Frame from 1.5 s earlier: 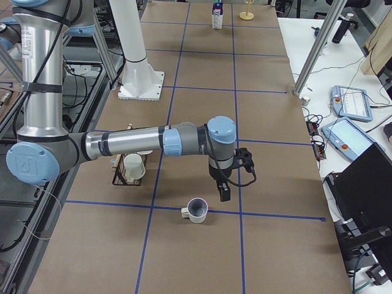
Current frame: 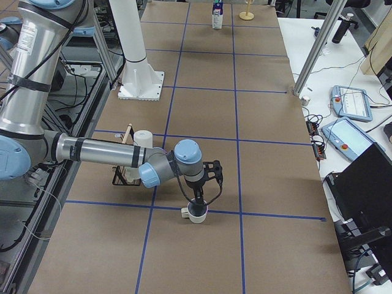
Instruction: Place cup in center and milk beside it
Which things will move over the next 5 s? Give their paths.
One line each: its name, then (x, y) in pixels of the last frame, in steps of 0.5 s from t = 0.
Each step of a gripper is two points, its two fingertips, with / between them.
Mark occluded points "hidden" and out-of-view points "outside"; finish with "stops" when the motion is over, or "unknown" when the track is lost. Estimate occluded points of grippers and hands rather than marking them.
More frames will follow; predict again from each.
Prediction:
white mug with dark interior: (195, 211) (195, 211) (212, 193) (233, 149) (237, 110) (223, 91) (214, 82) (208, 82) stops
robot's right gripper: (198, 188)/(200, 205) (195, 201)/(196, 205) (206, 192)/(206, 193) (239, 140)/(239, 141) (238, 91)/(238, 91) (221, 77)/(221, 78) (212, 76)/(212, 77) (211, 75)/(211, 78) (226, 62)/(226, 71) (254, 85)/(258, 96) (257, 136)/(266, 150)

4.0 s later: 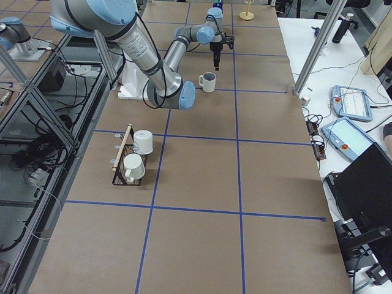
robot's left gripper: outside outside outside outside outside outside/(218, 4) (219, 3)/(217, 8) (218, 6)/(217, 11) stops
robot's right gripper: (224, 62)/(224, 71) (252, 81)/(255, 92) (259, 130)/(268, 144) (227, 184)/(234, 204) (211, 199)/(215, 220) (211, 200)/(215, 221) stops

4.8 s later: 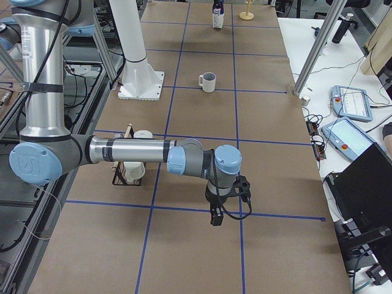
blue and white milk carton: (218, 15) (220, 22) (222, 28) (221, 36) (215, 50) (209, 64) (208, 67) stops
robot's left gripper: (219, 9)/(218, 11) (221, 7)/(220, 9) (222, 18)/(222, 20) (222, 33)/(222, 36) (214, 53)/(214, 57) (210, 58)/(210, 62) (210, 60)/(210, 64) (210, 57)/(210, 64) (216, 46)/(215, 53) (231, 23)/(227, 30) (237, 0)/(232, 6)

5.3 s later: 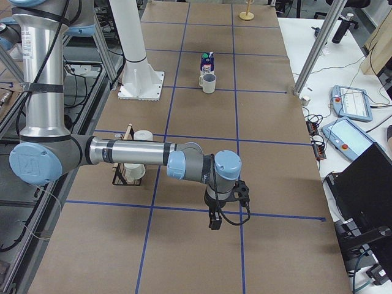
robot's right gripper: (209, 204)/(212, 226) (210, 204)/(213, 225) (210, 202)/(214, 224) (210, 201)/(214, 223) (211, 200)/(214, 222) (211, 199)/(215, 221) (211, 197)/(215, 218) stops

